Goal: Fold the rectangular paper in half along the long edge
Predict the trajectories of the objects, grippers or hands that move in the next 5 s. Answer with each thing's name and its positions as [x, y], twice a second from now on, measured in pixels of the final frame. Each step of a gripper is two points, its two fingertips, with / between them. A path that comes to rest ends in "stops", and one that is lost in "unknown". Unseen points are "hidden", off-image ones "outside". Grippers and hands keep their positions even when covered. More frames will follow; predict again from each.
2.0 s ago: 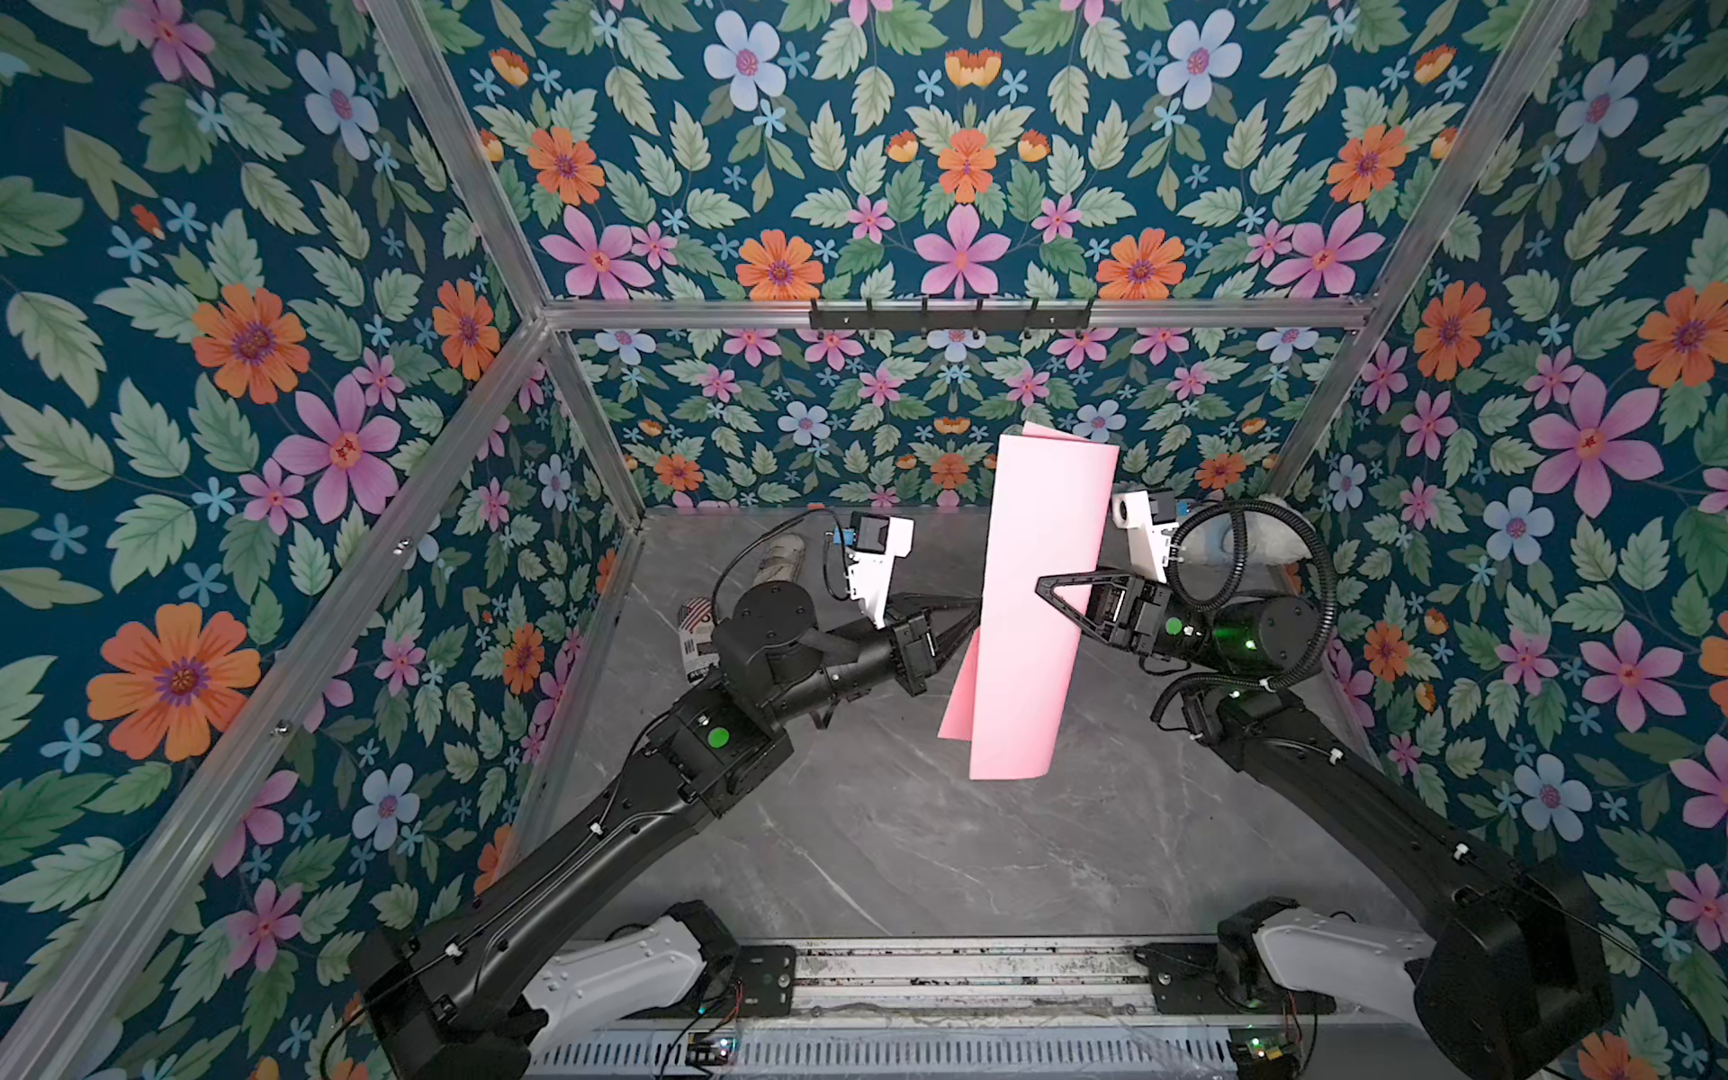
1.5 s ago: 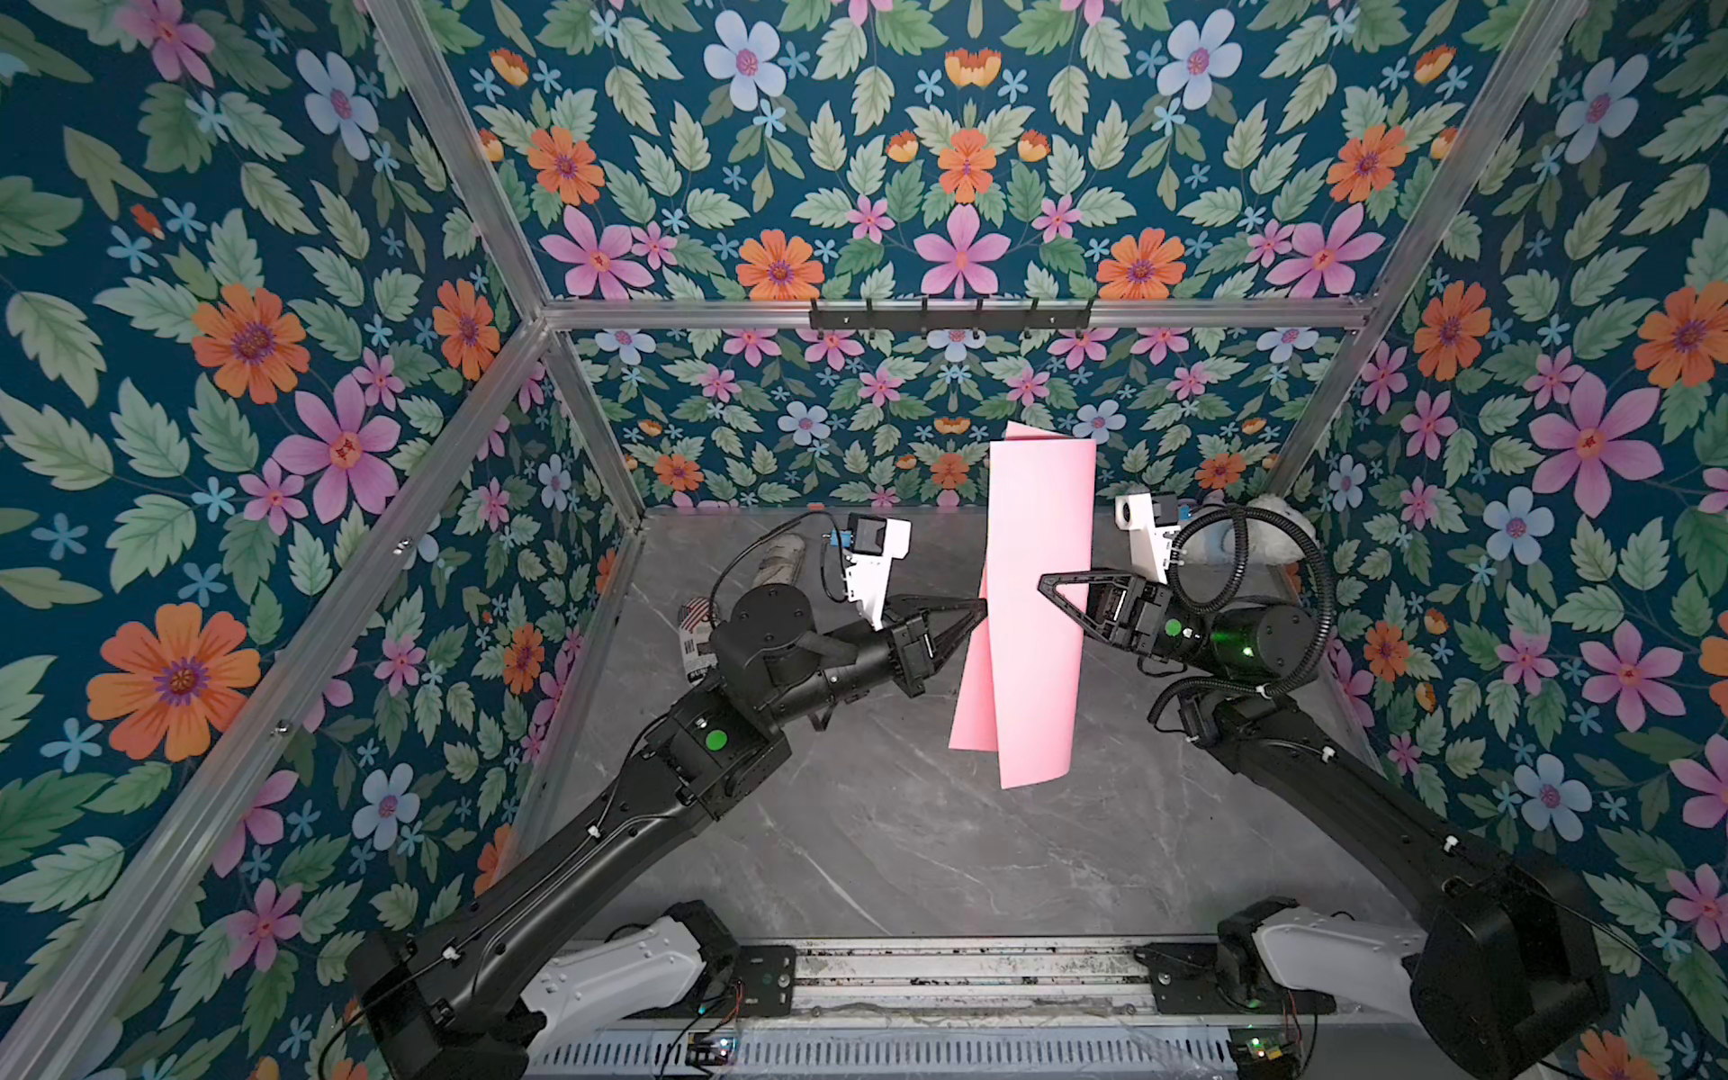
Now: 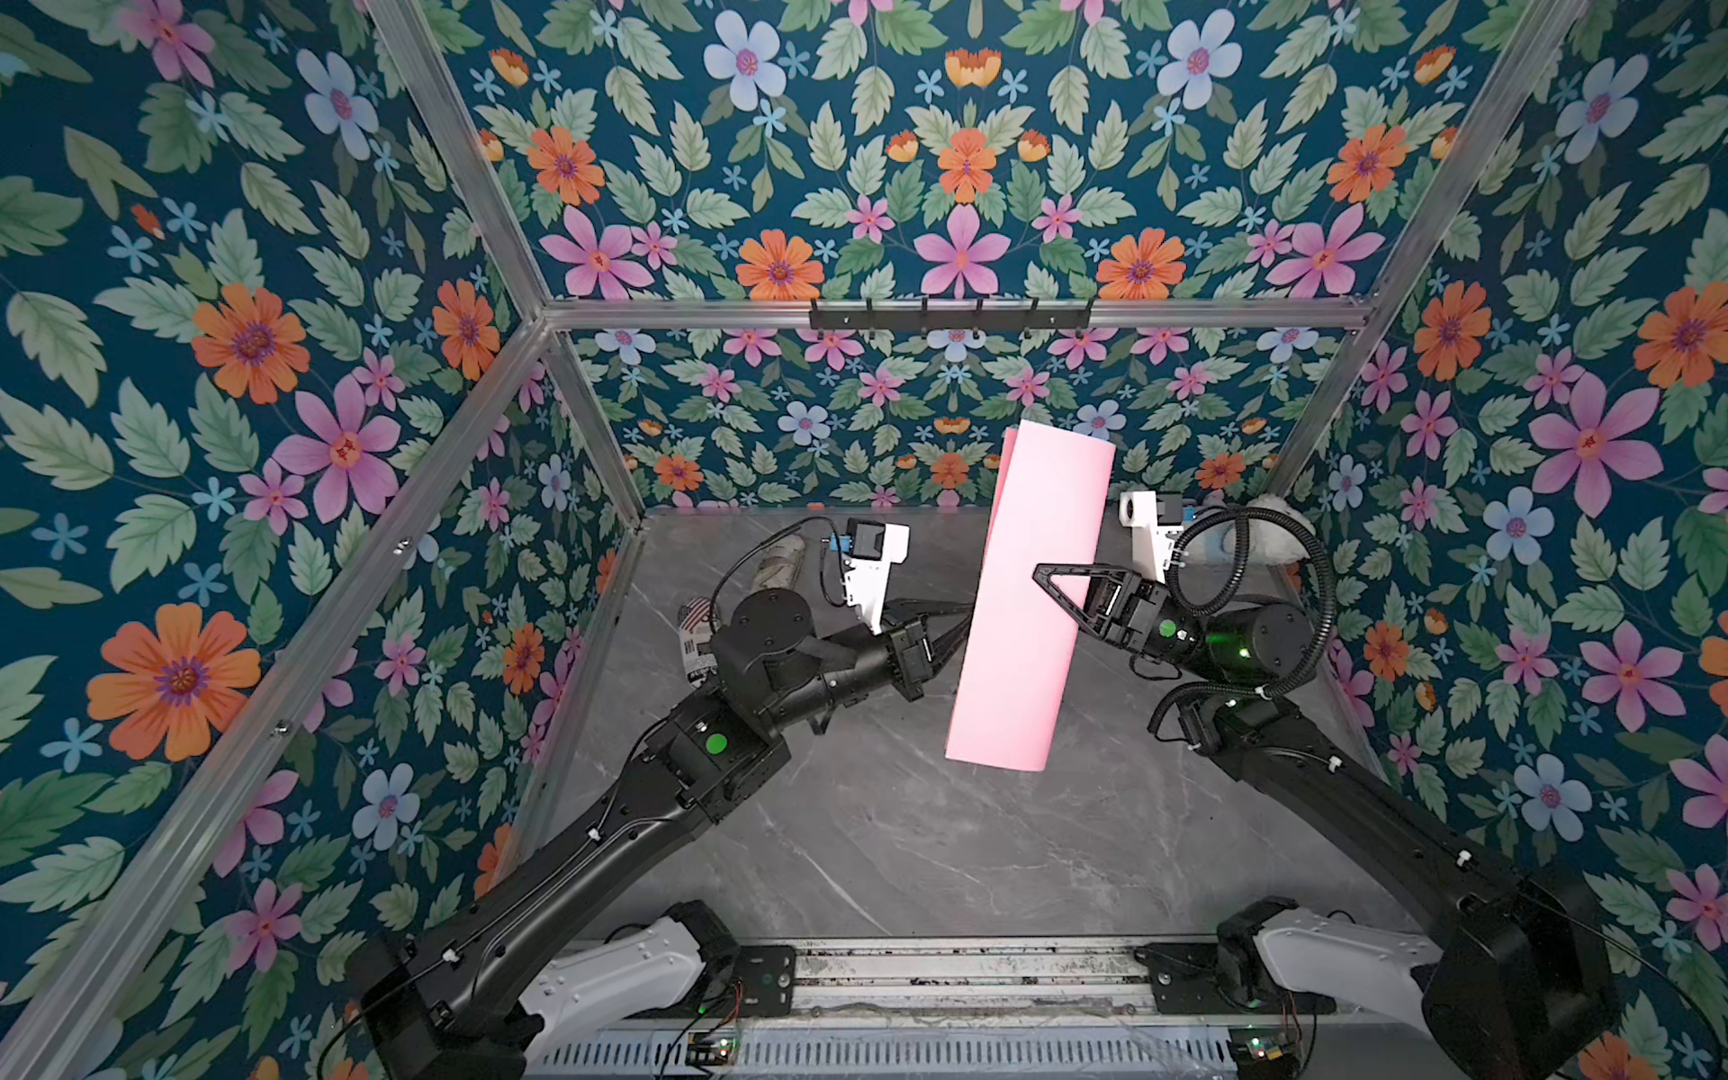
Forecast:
robot's left gripper: [986, 611]/[987, 612] [985, 610]/[986, 611] [985, 610]/[986, 611] [985, 610]/[985, 611] [984, 610]/[985, 610] [984, 610]/[985, 611] [985, 612]/[986, 613] [984, 613]/[985, 614] [965, 600]/[985, 609] [957, 544]/[974, 551] [988, 552]/[1000, 560]

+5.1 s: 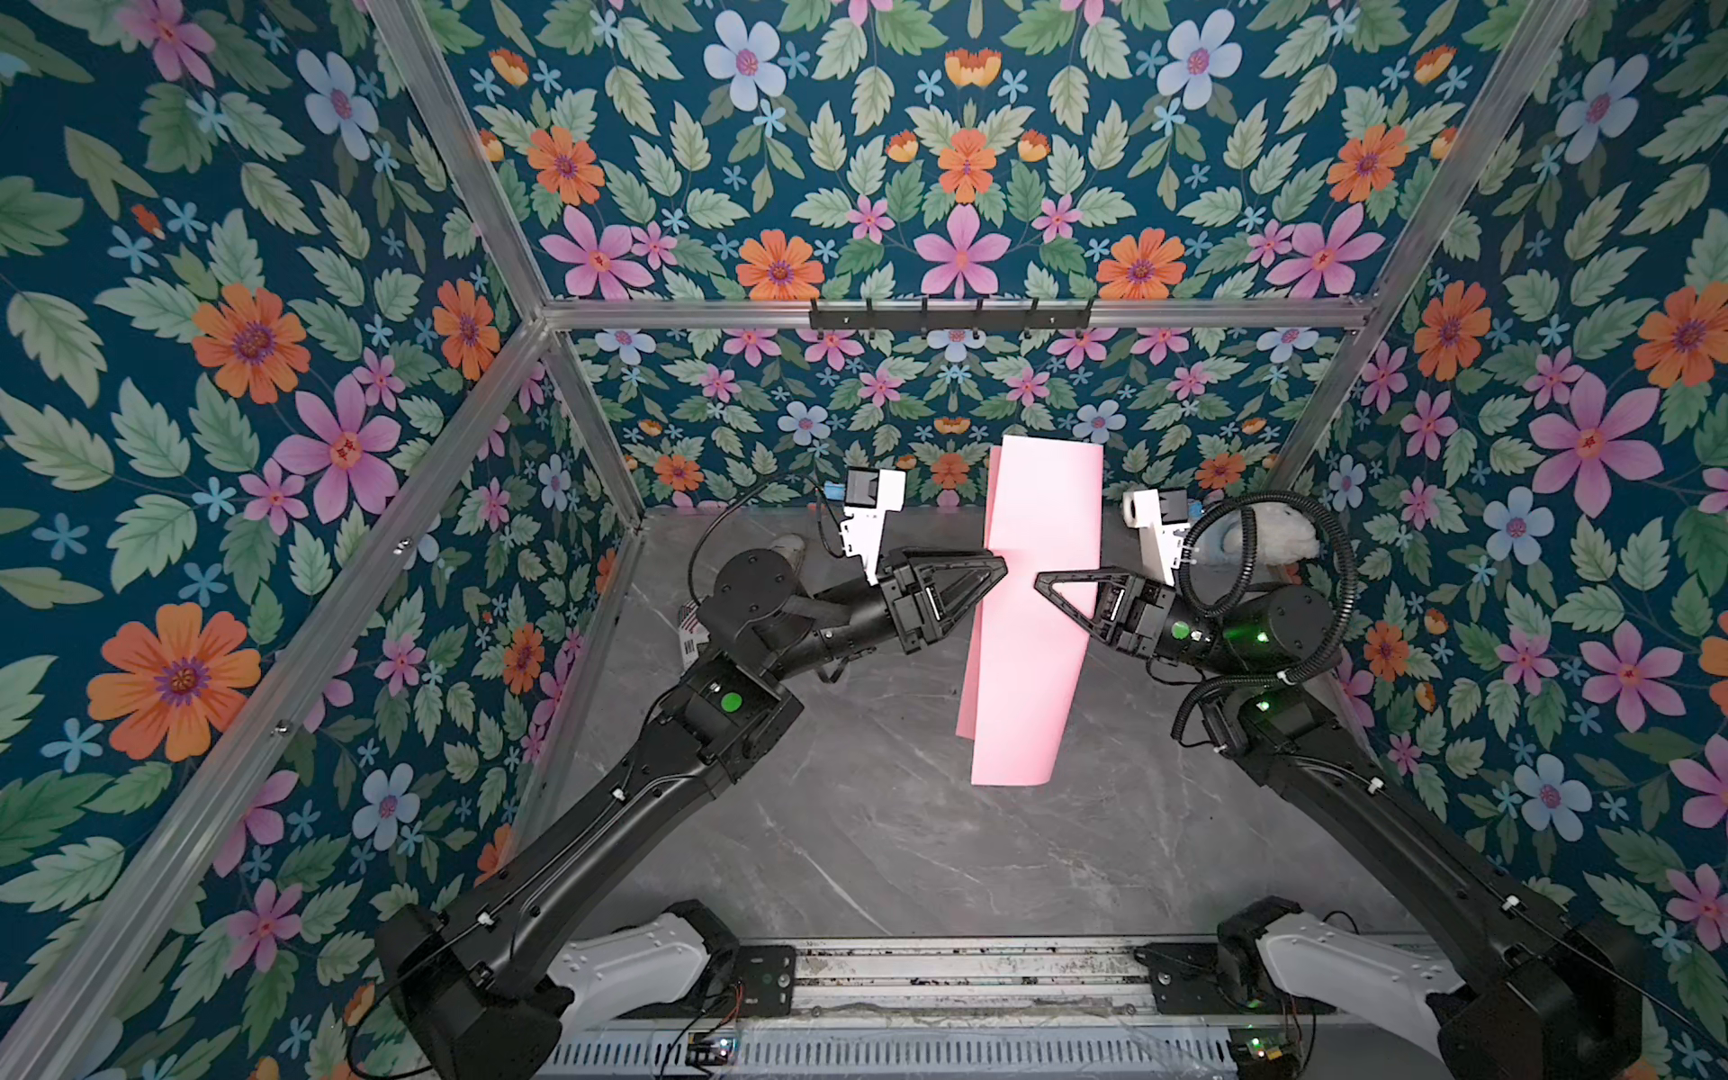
robot's left gripper: [992, 556]/[1004, 564] [970, 555]/[985, 564] [977, 562]/[995, 570] [981, 561]/[998, 569] [995, 571]/[1010, 578] [1001, 575]/[1011, 580] [1005, 578]/[1008, 580] [1007, 581]/[1008, 581] [1005, 602]/[1006, 603] stops
robot's right gripper: [1039, 578]/[1036, 576] [1043, 571]/[1040, 569] [1043, 574]/[1040, 572] [1038, 577]/[1036, 576] [1036, 570]/[1034, 568] [1029, 567]/[1027, 566] [1029, 569]/[1028, 568] [1031, 572]/[1029, 569] [1053, 594]/[1044, 577] [1054, 607]/[1049, 597] [1061, 607]/[1061, 606]

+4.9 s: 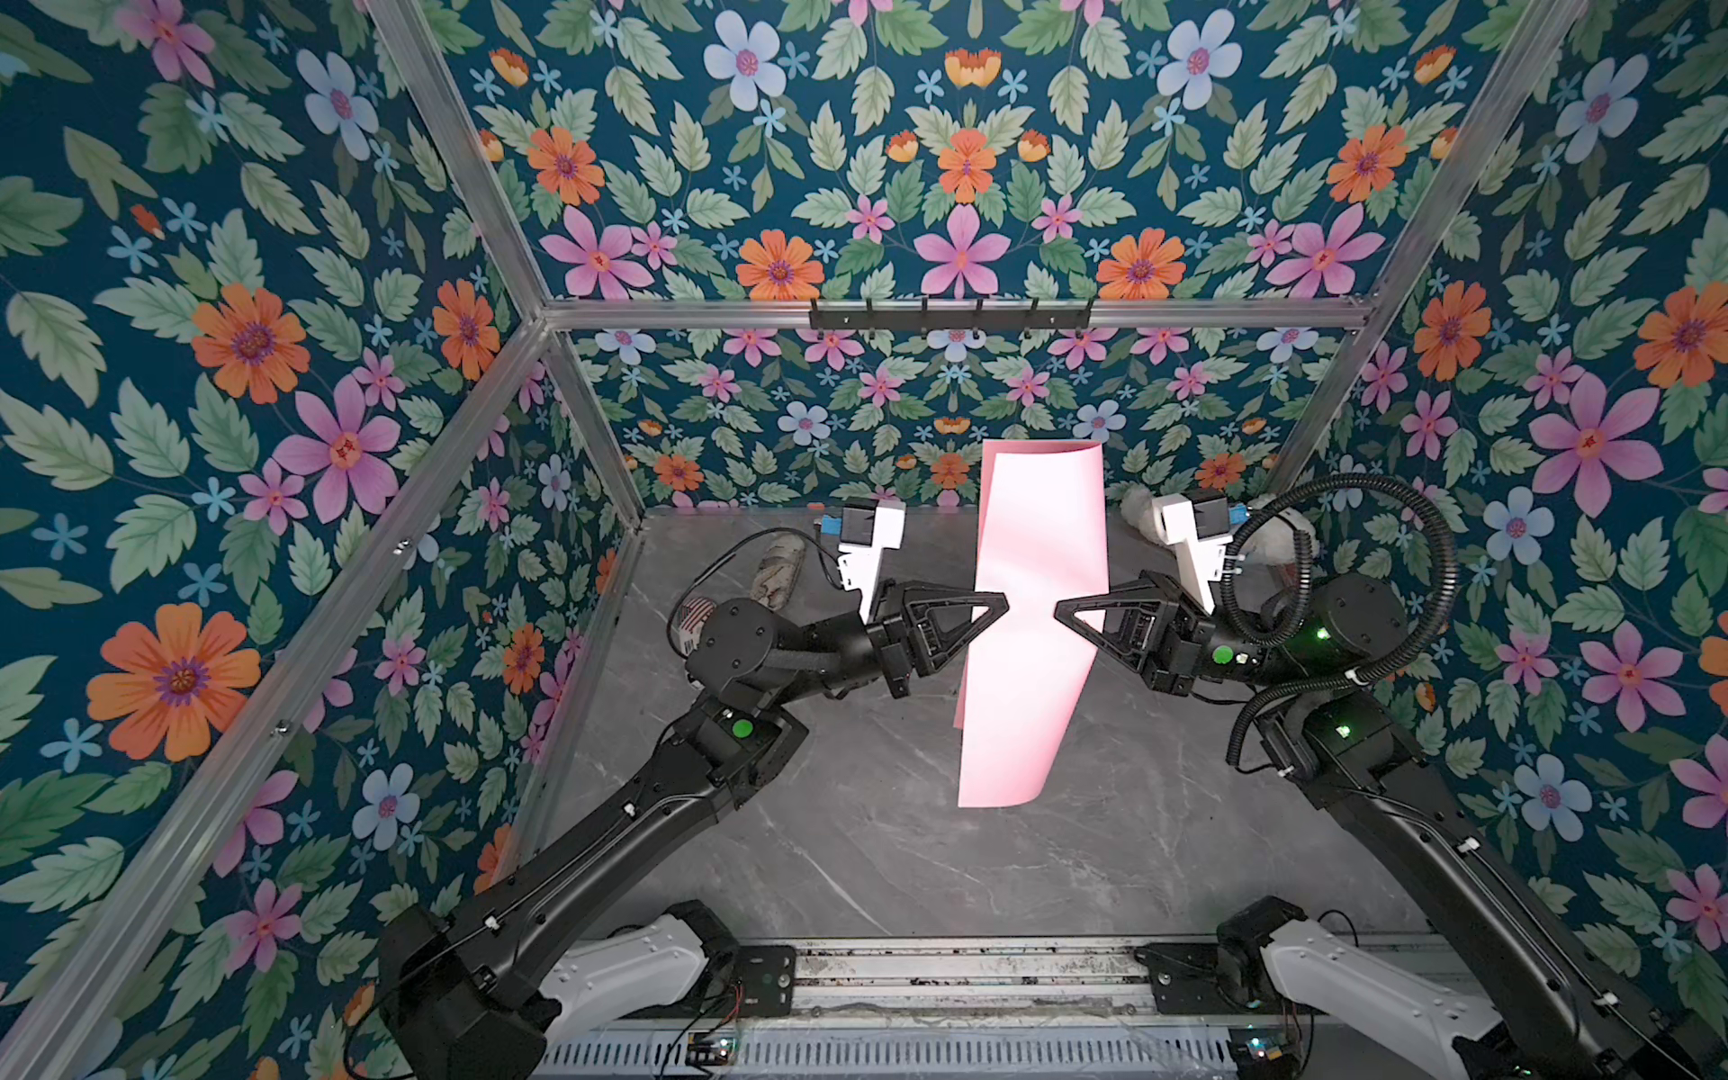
pink paper sheet: [1031, 618] [1034, 614] [1037, 610] [1040, 610] [1037, 613] [1037, 613] [1039, 611] [1048, 590] [1048, 585] stops
robot's left gripper: [1005, 599]/[1006, 600] [1007, 599]/[1007, 601] [1007, 600]/[1007, 601] [1006, 603]/[1007, 604] [1004, 606]/[1004, 607] [1004, 607]/[1004, 608] [1003, 603]/[1003, 605] [1014, 577]/[1015, 578] stops
robot's right gripper: [1059, 605]/[1058, 604] [1068, 591]/[1066, 583] [1083, 569]/[1082, 569] [1096, 545]/[1094, 538] [1108, 509]/[1108, 509] [1120, 484]/[1118, 477] [1120, 509]/[1112, 487] [1078, 612]/[1071, 598] [1077, 616]/[1072, 598] [1075, 633]/[1072, 619] [1067, 649]/[1067, 649]

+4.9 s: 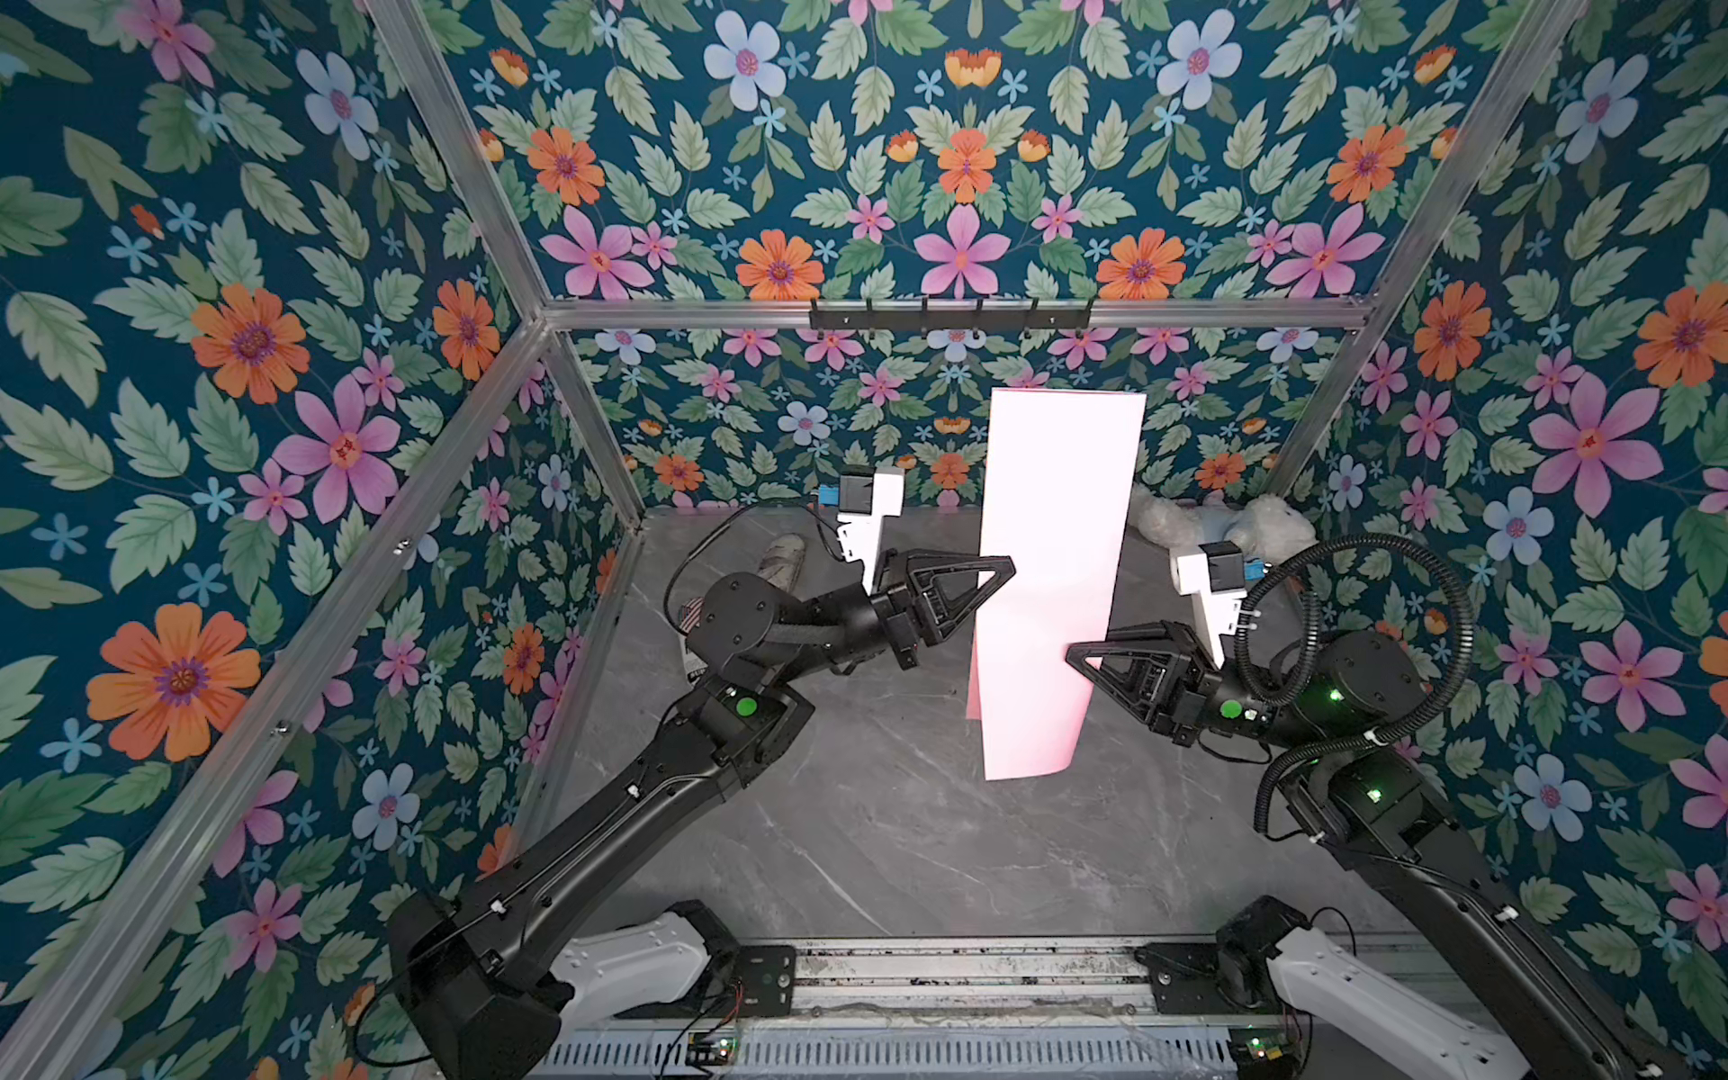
pink paper sheet: [1053, 575] [1053, 570] [1053, 564] [1064, 559] [1065, 554] [1023, 560] [939, 631] [916, 714] stops
robot's left gripper: [1013, 564]/[1013, 565] [1017, 556]/[1018, 557] [1021, 549]/[1022, 551] [1025, 545]/[1025, 546] [1028, 543]/[1028, 544] [1011, 522]/[1012, 523] [927, 639]/[929, 640] [943, 702]/[970, 710] [836, 631]/[908, 629] [692, 689]/[761, 687] [681, 663]/[749, 656]
robot's right gripper: [1069, 649]/[1067, 641] [1073, 672]/[1072, 672] [1076, 687]/[1076, 687] [1075, 704]/[1074, 700] [1075, 722]/[1075, 721] [1091, 669]/[1104, 659] [1154, 658]/[1179, 670] [1141, 688]/[1212, 721] [1151, 675]/[1224, 699] [1194, 675]/[1264, 705] [1200, 669]/[1269, 699]

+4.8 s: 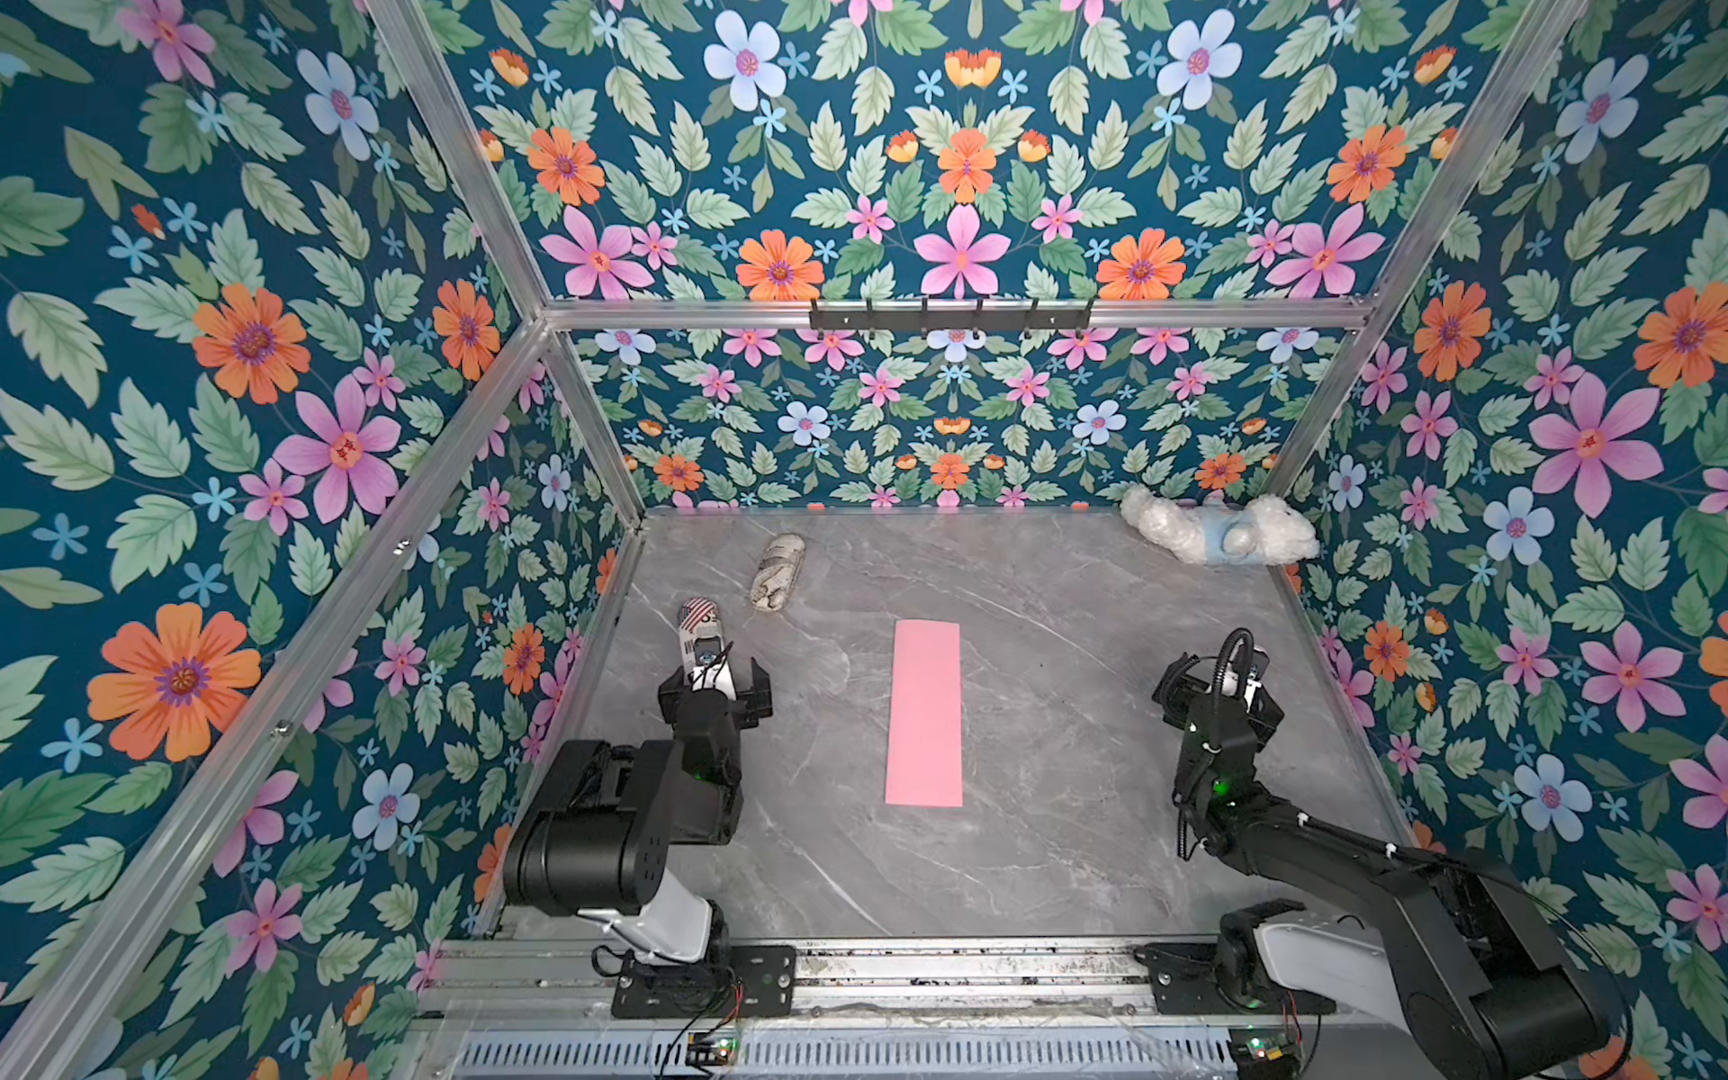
robot's right gripper: [1185, 659]/[1255, 687] [1198, 652]/[1268, 679] [1205, 663]/[1276, 690] [1195, 675]/[1265, 698] [1193, 652]/[1261, 672] [1185, 652]/[1252, 668] [1185, 652]/[1252, 668] [1185, 652]/[1252, 668] [1185, 652]/[1252, 668] [1244, 597]/[1317, 618] [1204, 668]/[1270, 690]

